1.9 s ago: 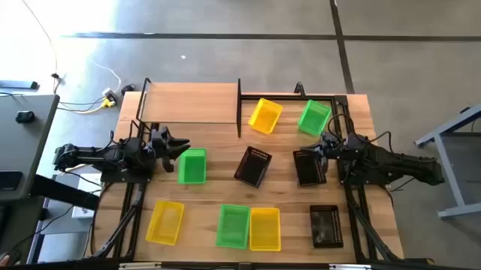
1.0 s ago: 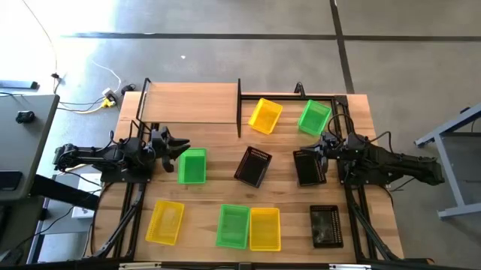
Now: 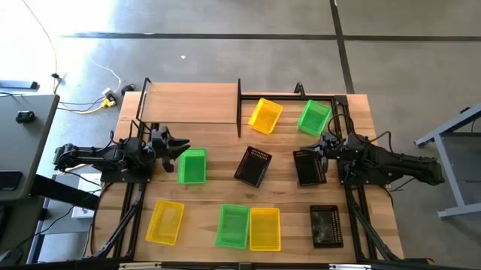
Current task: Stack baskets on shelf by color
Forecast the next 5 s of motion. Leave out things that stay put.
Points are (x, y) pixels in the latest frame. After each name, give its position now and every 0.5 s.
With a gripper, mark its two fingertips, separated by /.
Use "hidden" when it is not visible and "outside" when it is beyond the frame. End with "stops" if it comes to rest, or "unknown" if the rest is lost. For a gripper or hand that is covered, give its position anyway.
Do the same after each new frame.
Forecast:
robot's left gripper: (190, 142)/(191, 146) (190, 142)/(191, 146) (190, 142)/(191, 146) (187, 134)/(188, 138) (176, 128)/(175, 135) (190, 148)/(189, 156) (195, 160)/(193, 168) (194, 172)/(192, 180) (193, 176)/(192, 183) (192, 178)/(191, 186) (192, 176)/(191, 180)

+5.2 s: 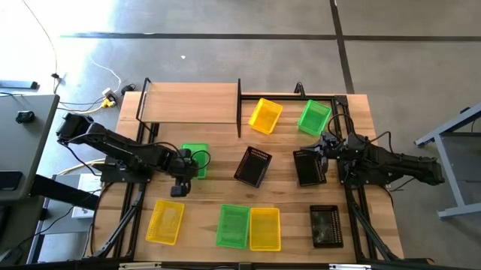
green plastic basket: (194, 161) (199, 157) (187, 136) (173, 114) (168, 107) (163, 100) stops
robot's left gripper: (192, 178)/(192, 178) (194, 172)/(194, 172) (184, 148)/(184, 149) (167, 129)/(167, 129) (162, 121)/(162, 121) (160, 117)/(160, 117) (159, 116)/(158, 116) (157, 112)/(157, 116) (158, 106)/(159, 110) (169, 114)/(170, 118) (186, 128)/(187, 132)

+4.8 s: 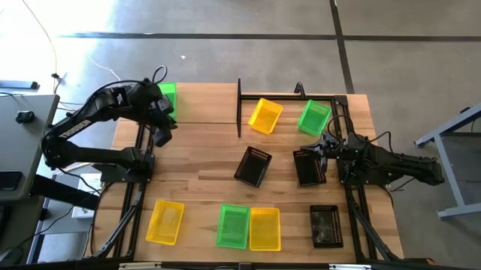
black plastic basket: (253, 167) (253, 167) (253, 167) (253, 167) (253, 167) (253, 167) (253, 167) (253, 167) (253, 167) (252, 167) (244, 176)
robot's left gripper: (178, 124)/(179, 128) (191, 132)/(192, 136) (194, 151)/(195, 155) (192, 158)/(193, 162) (184, 158)/(185, 162) stops
robot's right gripper: (300, 149)/(300, 149) (300, 149)/(300, 149) (303, 142)/(303, 142) (322, 130)/(322, 130) (293, 142)/(293, 142) (269, 163)/(269, 163) (255, 182)/(256, 178) (251, 190)/(252, 185) (249, 188)/(250, 183) (251, 188)/(252, 184) (249, 194)/(249, 193)

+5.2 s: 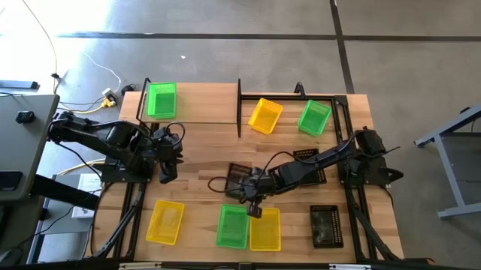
black plastic basket: (240, 182) (223, 157) (218, 123) (222, 99) stops
robot's right gripper: (242, 197)/(242, 197) (228, 181)/(228, 181) (224, 139)/(224, 139) (227, 118)/(227, 118) (228, 121)/(228, 121) (230, 119)/(230, 119) (230, 119)/(230, 119) (229, 119)/(230, 118) (229, 120)/(229, 117) (226, 115)/(227, 111) (226, 109)/(226, 104)

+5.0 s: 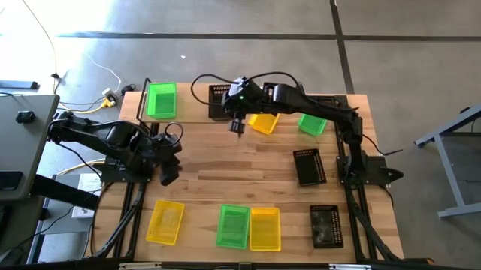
yellow plastic basket: (165, 222) (165, 222) (165, 222) (165, 222) (165, 222) (166, 222) (166, 221) (170, 212) (178, 188) (187, 156) (190, 126)
robot's left gripper: (180, 165)/(181, 171) (168, 192)/(167, 199) (159, 216)/(157, 224) (158, 231)/(155, 238) (159, 237)/(157, 244) (161, 237)/(159, 244) (161, 240)/(161, 241) (164, 234)/(163, 234) (172, 205)/(172, 205) (184, 172)/(184, 172) (188, 142)/(188, 142)
robot's right gripper: (226, 108)/(227, 104) (227, 102)/(228, 98) (228, 104)/(230, 100) (229, 113)/(231, 109) (230, 114)/(232, 110) (230, 114)/(232, 111) (231, 114)/(232, 111) (233, 116)/(235, 112) (238, 113)/(240, 110) (241, 109)/(243, 106) (244, 103)/(246, 99)

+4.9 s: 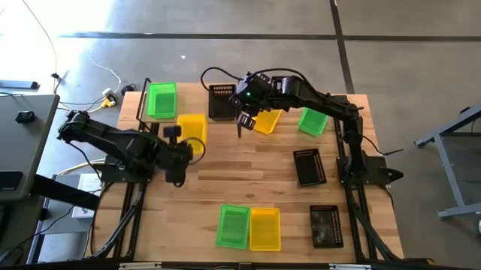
yellow plastic basket: (191, 134) (187, 102) (189, 98) (190, 96) (191, 99) stops
robot's left gripper: (188, 151)/(188, 151) (185, 122)/(185, 122) (186, 112)/(186, 112) (190, 114)/(190, 114) (189, 116)/(189, 116) (188, 114)/(188, 117) (187, 110)/(187, 116) (189, 118)/(189, 125) (190, 127)/(189, 134) stops
robot's right gripper: (243, 104)/(245, 101) (245, 99)/(247, 96) (245, 99)/(247, 96) (245, 99)/(247, 96) (246, 100)/(248, 96) (246, 100)/(248, 96) (246, 113)/(248, 110) (255, 142)/(257, 139) (265, 172)/(266, 169) (290, 177)/(291, 174) (308, 181)/(308, 177)

